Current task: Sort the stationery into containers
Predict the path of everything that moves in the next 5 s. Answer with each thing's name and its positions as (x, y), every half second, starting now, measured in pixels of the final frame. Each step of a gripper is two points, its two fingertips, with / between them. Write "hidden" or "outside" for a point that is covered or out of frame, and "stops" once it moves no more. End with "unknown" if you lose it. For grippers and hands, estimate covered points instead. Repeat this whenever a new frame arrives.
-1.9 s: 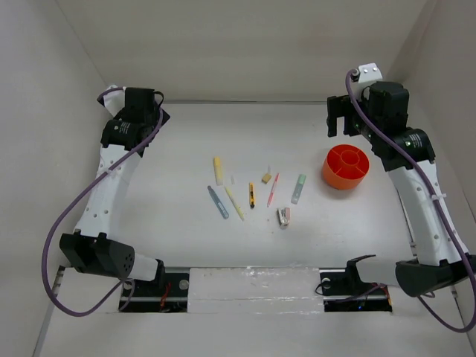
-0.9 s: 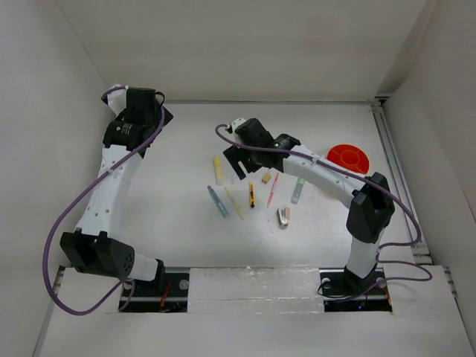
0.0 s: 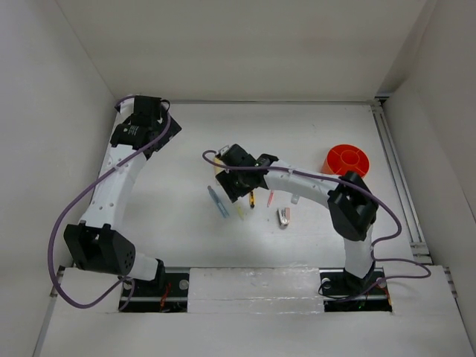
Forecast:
thin yellow highlighter pen: (234, 203) (234, 203) (235, 203) (244, 197) (264, 185) (284, 173) (296, 165) (296, 165) (294, 171) (287, 186) (279, 202)
robot's left gripper: (151, 150)/(173, 131) (152, 155)/(175, 137) (154, 161)/(177, 142) (154, 161)/(176, 143) (170, 145)/(195, 131) (223, 164)/(246, 158) (231, 175)/(243, 173) (230, 181)/(240, 179) (233, 181)/(236, 181) (236, 179)/(237, 179) (236, 124)/(237, 123)
robot's right gripper: (231, 197)/(244, 189) (232, 202)/(243, 195) (233, 209)/(240, 203) (237, 206)/(237, 206) (261, 179)/(261, 179) (300, 159)/(300, 159) (298, 166)/(298, 166) (298, 166)/(298, 166) (298, 166)/(298, 166) (295, 167)/(295, 167) (278, 198)/(278, 198)

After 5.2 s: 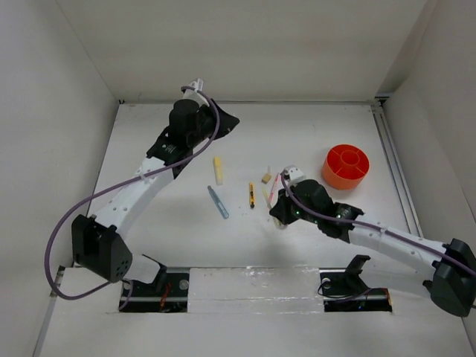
thin yellow highlighter pen: (271, 208) (263, 204) (254, 187) (252, 185) (252, 183) (251, 181) (252, 179) (252, 176) (252, 174) (251, 169) (248, 163)
robot's left gripper: (236, 120)/(237, 120) (239, 133)/(240, 133) (241, 141)/(242, 141) (243, 143)/(244, 143) (244, 146)/(245, 146) (245, 146)/(245, 147) (245, 147)/(245, 147) (245, 147)/(246, 147) (246, 147)/(246, 147) (247, 146)/(247, 146) (245, 141)/(246, 141)
robot's right gripper: (271, 211)/(271, 211) (262, 206)/(262, 206) (253, 190)/(253, 190) (250, 191)/(250, 191) (251, 186)/(251, 186) (252, 184)/(252, 184) (253, 181)/(253, 181) (252, 180)/(252, 180) (252, 178)/(252, 178) (250, 171)/(250, 171) (248, 164)/(248, 164)

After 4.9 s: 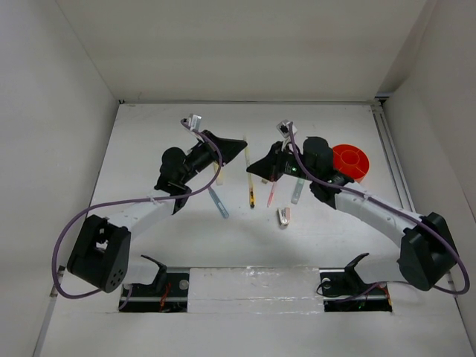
thin yellow highlighter pen: (248, 164) (248, 161) (248, 159) (243, 153) (303, 140) (345, 140) (340, 149) (338, 150) (333, 156) hidden (332, 158)
clear pen cap: (245, 140) (245, 138) (245, 135) (237, 131) (304, 120) (349, 120) (343, 131) (342, 132) (335, 138) hidden (332, 141)
robot's left gripper: (246, 142)/(246, 142) (245, 139)/(245, 139) (246, 138)/(247, 138) (239, 131)/(253, 134) (196, 139)/(217, 128) (205, 159)/(226, 151) (209, 160)/(231, 153) (214, 160)/(234, 154) (215, 161)/(235, 154) (214, 161)/(235, 154) (205, 164)/(228, 152)
robot's right gripper: (248, 166)/(248, 166) (249, 162)/(249, 162) (247, 162)/(247, 162) (243, 156)/(243, 156) (303, 142)/(303, 142) (344, 139)/(344, 139) (339, 151)/(339, 151) (336, 153)/(336, 153) (332, 157)/(338, 156) (320, 151)/(343, 146) (282, 170)/(306, 168)

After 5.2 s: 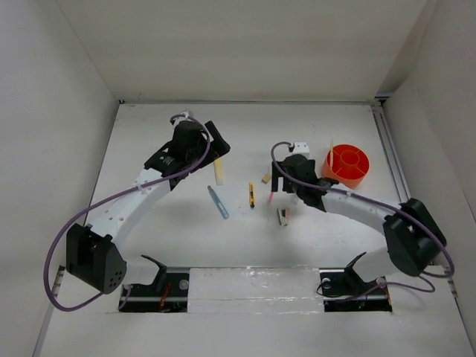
thin pink highlighter pen: (273, 190) (273, 190) (273, 190) (275, 189) (282, 184) (303, 167) (318, 168) (315, 172) (316, 172) (318, 173) (307, 174)
robot's left gripper: (206, 160)/(229, 147) (204, 162)/(227, 149) (204, 162)/(228, 149) (204, 162)/(228, 149) (208, 162)/(232, 150) (242, 145)/(266, 137) (260, 164)/(282, 163) (258, 170)/(272, 170) (259, 169)/(268, 169) (262, 168)/(266, 168) (264, 168)/(265, 168)
robot's right gripper: (275, 181)/(299, 179) (268, 185)/(289, 185) (269, 189)/(281, 189) (274, 189)/(274, 189) (280, 185)/(280, 185) (306, 161)/(306, 161) (320, 167)/(320, 167) (314, 172)/(314, 172) (316, 173)/(316, 173) (320, 173)/(320, 173) (310, 172)/(310, 172)

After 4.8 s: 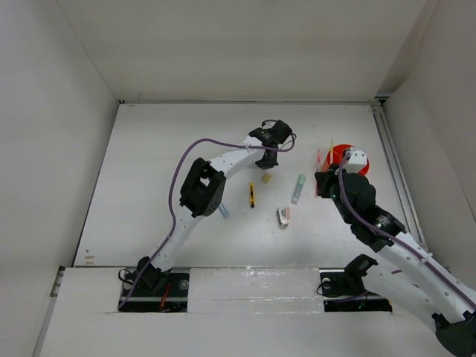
thin pink highlighter pen: (318, 173) (293, 175) (275, 174) (269, 174) (269, 172) (268, 170) (267, 169) (267, 167) (264, 163) (261, 159) (258, 155)
clear pen cap: (267, 169) hidden hidden hidden (259, 136) (258, 135) (257, 135) (257, 135) (256, 135) stops
robot's left gripper: (264, 168)/(265, 168) (253, 153)/(254, 153) (257, 138)/(258, 138) (261, 135)/(262, 135) (259, 141)/(260, 141) (258, 137)/(259, 137) (257, 137)/(258, 137) (257, 137)/(258, 137) (260, 139)/(260, 139) (259, 139)/(260, 139) (254, 133)/(254, 132)
robot's right gripper: (318, 172)/(318, 172) (297, 174)/(297, 174) (271, 176)/(271, 176) (268, 174)/(268, 174) (268, 171)/(268, 171) (267, 170)/(267, 170) (266, 171)/(266, 171) (266, 168)/(266, 168) (265, 167)/(265, 167) (265, 161)/(265, 161) (258, 153)/(258, 153)

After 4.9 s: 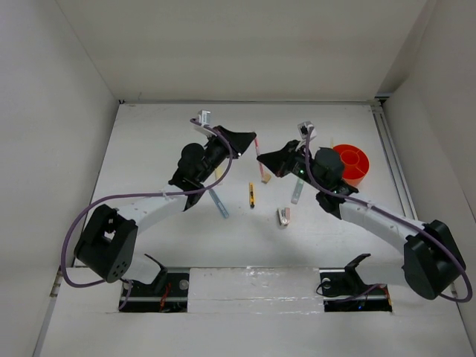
thin pink highlighter pen: (259, 156) (255, 151) (254, 150) (261, 144) (310, 135) (335, 137) (336, 145) (333, 153) (331, 158) hidden (331, 158)
clear pen cap: (254, 133) (252, 129) (251, 128) (257, 124) (311, 115) (338, 117) (339, 125) (335, 134) (330, 140) hidden (330, 140)
robot's left gripper: (254, 134)/(255, 134) (252, 128)/(253, 128) (252, 128)/(253, 128) (248, 136)/(266, 136) (209, 133)/(232, 121) (211, 150)/(235, 140) (218, 149)/(242, 141) (223, 150)/(246, 144) (223, 151)/(247, 144) (212, 158)/(237, 146) (207, 157)/(232, 144)
robot's right gripper: (259, 154)/(259, 154) (255, 148)/(255, 148) (254, 148)/(254, 148) (257, 141)/(257, 141) (318, 135)/(318, 135) (338, 136)/(338, 136) (336, 145)/(336, 145) (333, 151)/(336, 151) (325, 149)/(347, 147) (314, 150)/(340, 152) (300, 164)/(325, 162)

